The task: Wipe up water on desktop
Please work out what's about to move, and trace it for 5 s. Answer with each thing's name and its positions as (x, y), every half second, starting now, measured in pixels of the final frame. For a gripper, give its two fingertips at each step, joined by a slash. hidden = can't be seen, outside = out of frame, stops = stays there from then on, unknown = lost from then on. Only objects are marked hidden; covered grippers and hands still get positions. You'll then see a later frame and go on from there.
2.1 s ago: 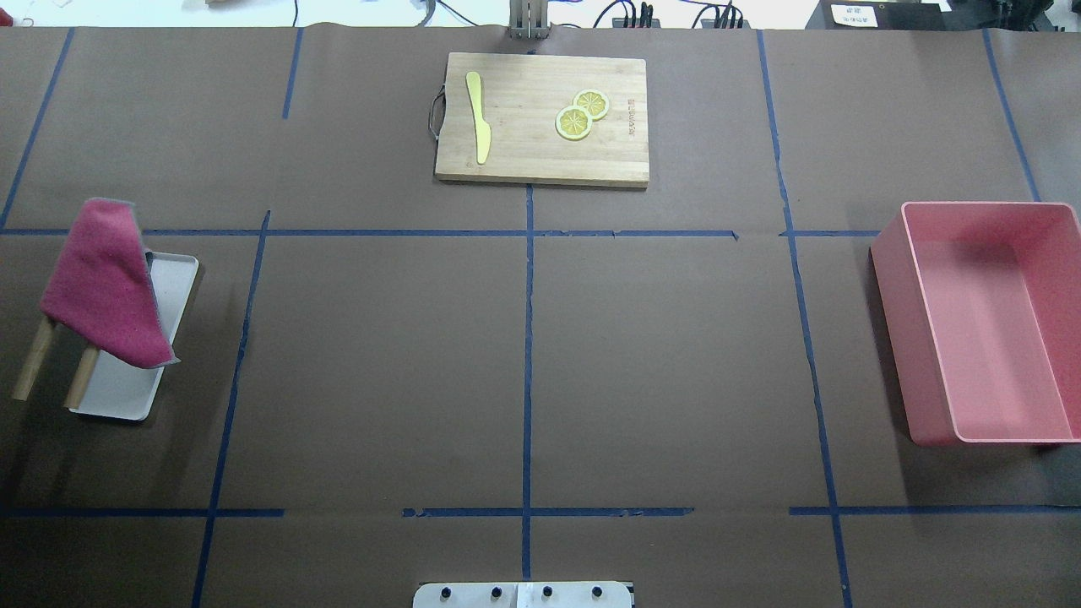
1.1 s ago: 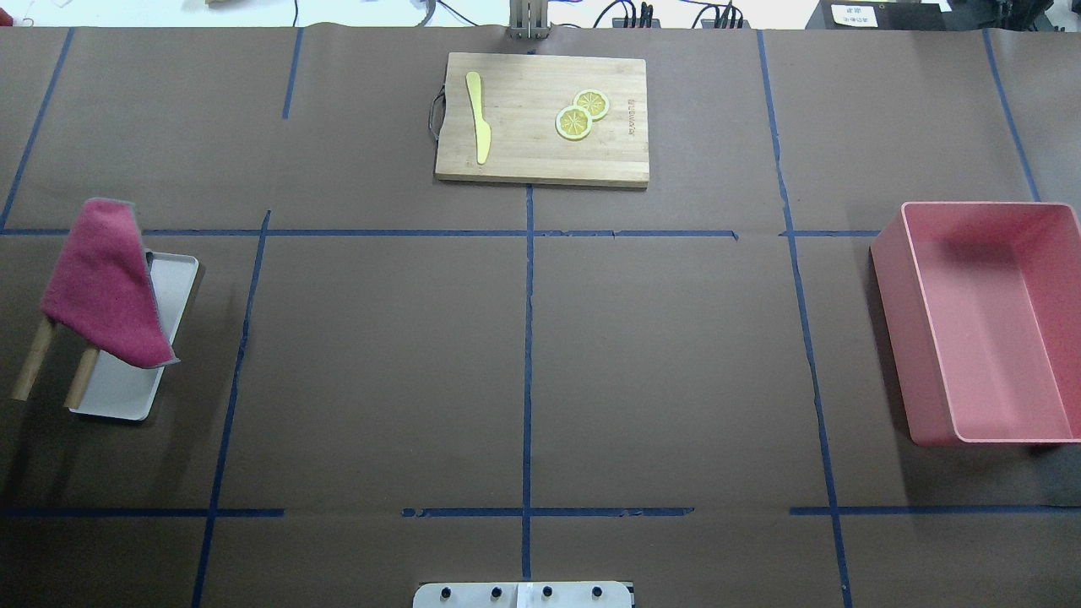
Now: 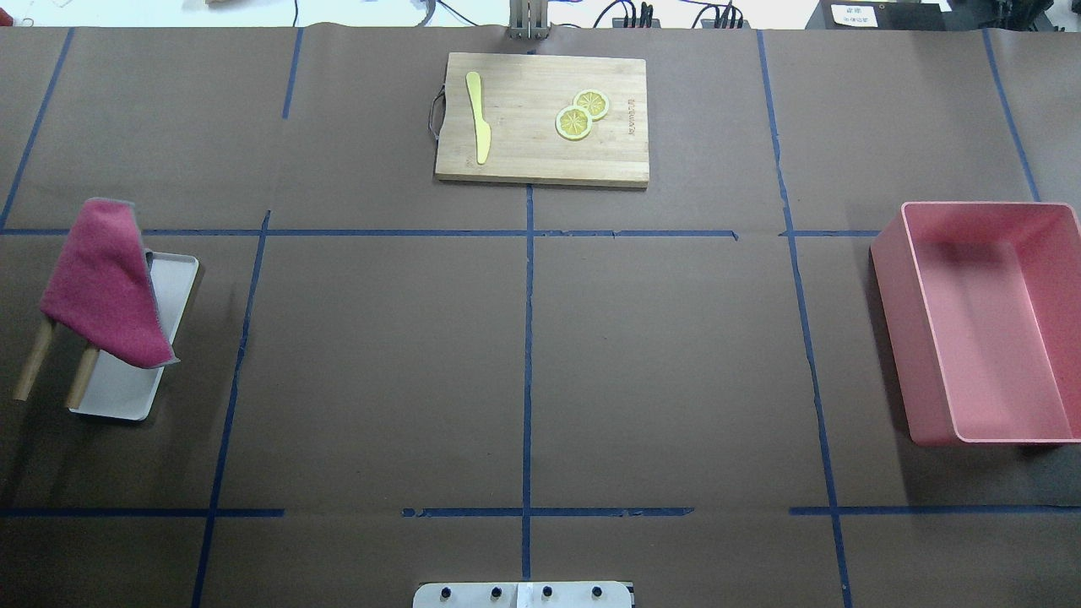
pink cloth: (106, 285) (106, 285) (106, 285) (106, 285) (106, 285) (106, 285) (106, 285) (104, 285) (104, 285) (101, 283) (84, 273)
robot's left gripper: outside outside (5, 243)/(57, 242) (30, 261)/(76, 261) (42, 262)/(76, 263) (54, 263)/(72, 263) (55, 263)/(72, 263) (55, 263)/(71, 263) (63, 264)/(64, 264) (65, 266)/(67, 266) (47, 252)/(48, 252)

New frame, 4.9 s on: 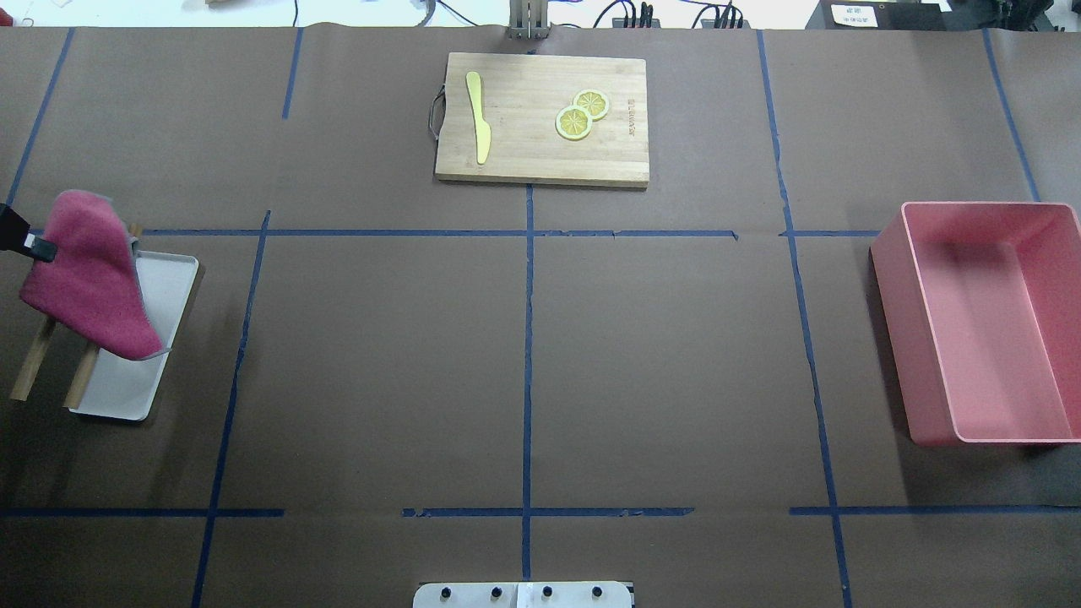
pink cloth: (90, 277) (59, 248) (53, 182) (133, 174) (240, 178) (367, 192) (447, 219) (499, 228) (523, 233) (535, 238) (543, 249)
robot's left gripper: (50, 254)/(51, 254) (17, 229)/(19, 228) (8, 156)/(10, 155) (80, 128)/(82, 127) (210, 158)/(212, 156) (358, 170)/(360, 168) (424, 188)/(426, 186) (484, 204)/(486, 203) (512, 201)/(514, 199) (519, 204)/(521, 202) (531, 224)/(533, 222)
robot's right gripper: outside outside outside outside (984, 150)/(1042, 143) (759, 157)/(818, 134) (590, 224)/(653, 186) (531, 281)/(595, 237) (519, 301)/(582, 254) stops

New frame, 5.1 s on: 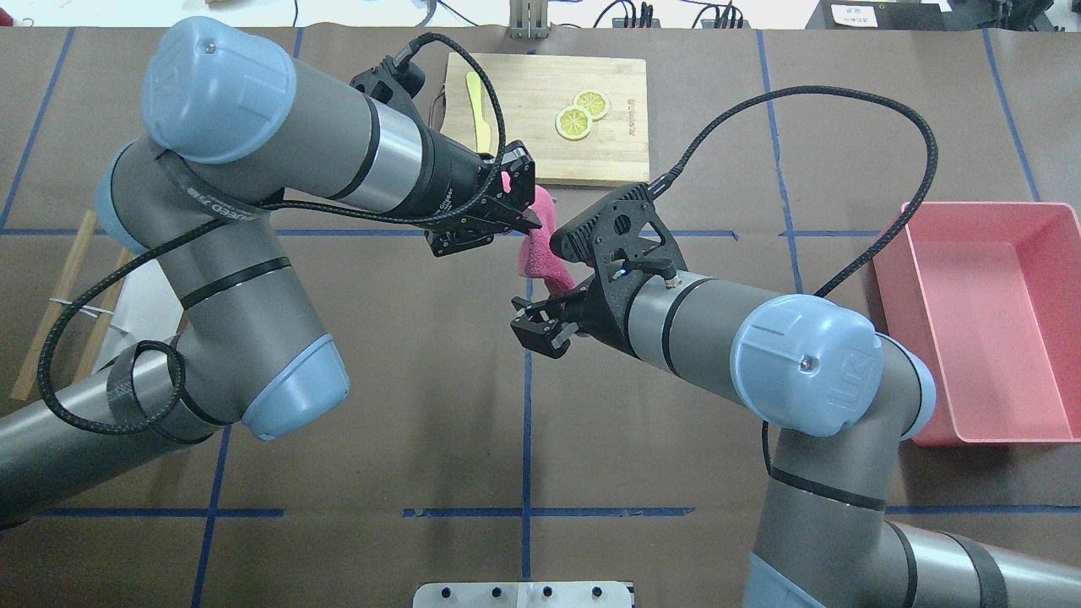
pink cloth: (544, 250) (544, 256) (539, 262) (537, 269) (535, 291) (561, 303) (625, 359) (651, 374) (669, 378) (693, 364) (729, 303)
robot's left gripper: (531, 225)/(533, 223) (532, 227)/(534, 225) (530, 228)/(533, 226) (528, 230)/(532, 226) (497, 248)/(552, 201) (485, 244)/(546, 193) (414, 227)/(485, 188) (277, 223)/(350, 200) (145, 235)/(226, 220) (87, 227)/(171, 210) outside/(77, 191)
robot's right gripper: (518, 306)/(579, 259) (527, 293)/(558, 272) (540, 284)/(542, 283) (539, 284)/(541, 283) (539, 283)/(540, 282) (561, 293)/(563, 292) (633, 344)/(635, 343) (667, 367)/(670, 366) (700, 384)/(702, 383) (705, 358)/(707, 358) (748, 291)/(750, 291)

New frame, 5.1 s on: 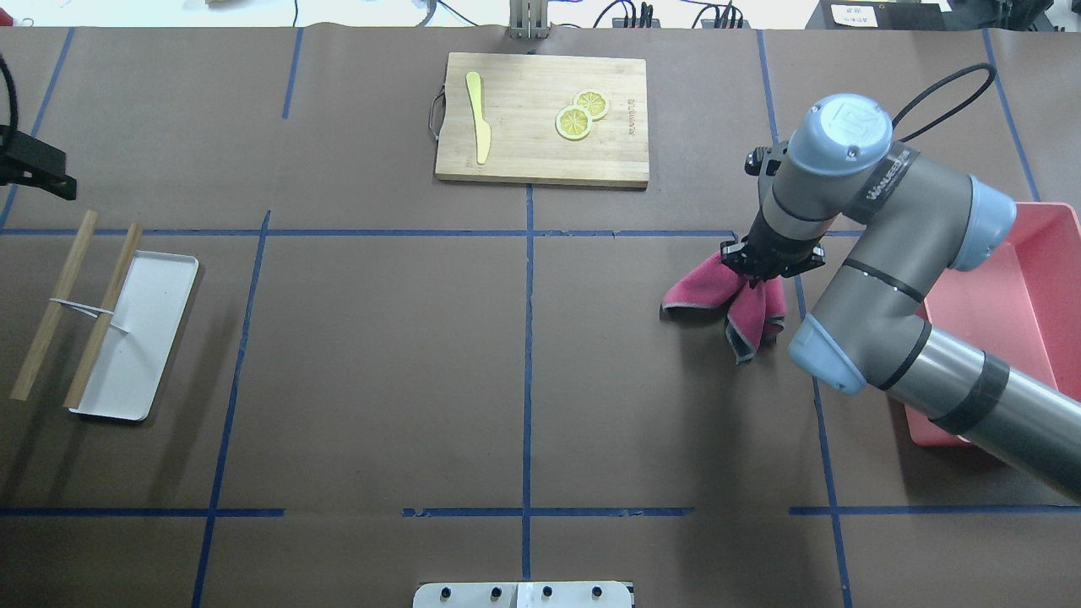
pink cloth: (733, 296) (738, 281) (704, 327) (683, 362) (668, 389) (666, 393) (699, 327) (733, 280) (805, 228) (940, 205) (1024, 254)
robot's left gripper: outside/(67, 190) outside outside outside outside outside outside outside outside outside outside
robot's right gripper: (751, 285)/(753, 285) (754, 265)/(756, 265) (702, 331)/(704, 331) (633, 449)/(634, 449) (620, 489)/(622, 489) (649, 420)/(651, 420) (690, 345)/(692, 345) (718, 265)/(720, 265) (816, 206)/(818, 206) (970, 184)/(973, 184) (1076, 241)/(1078, 241)

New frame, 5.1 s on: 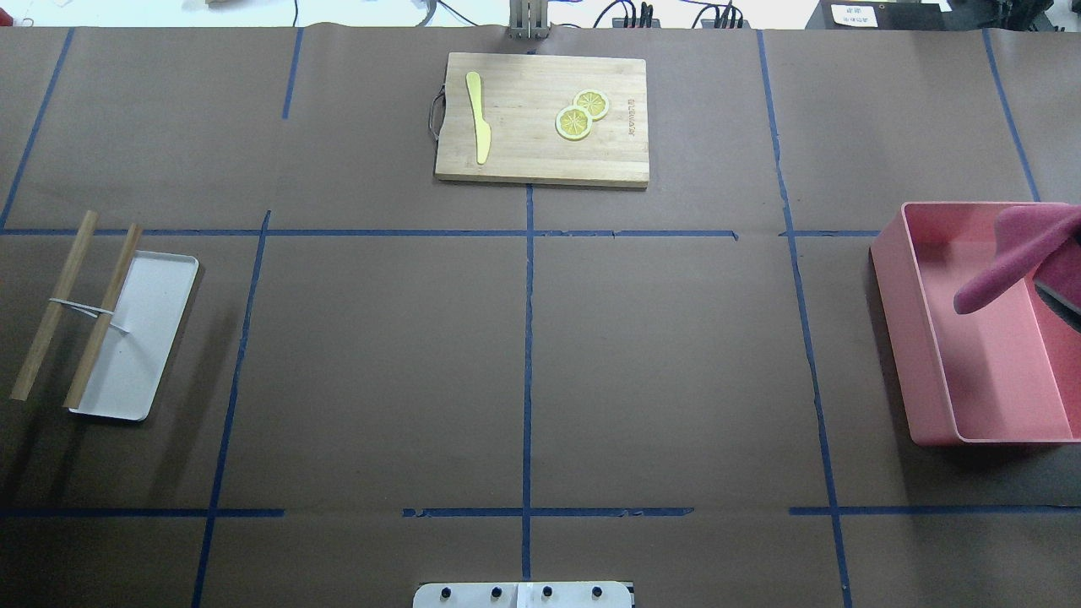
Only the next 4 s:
pink cloth: (1034, 260) (1011, 279) (989, 297) (967, 316) stops
robot's right gripper: (1079, 244)/outside (1077, 256)/outside outside outside outside outside outside stops

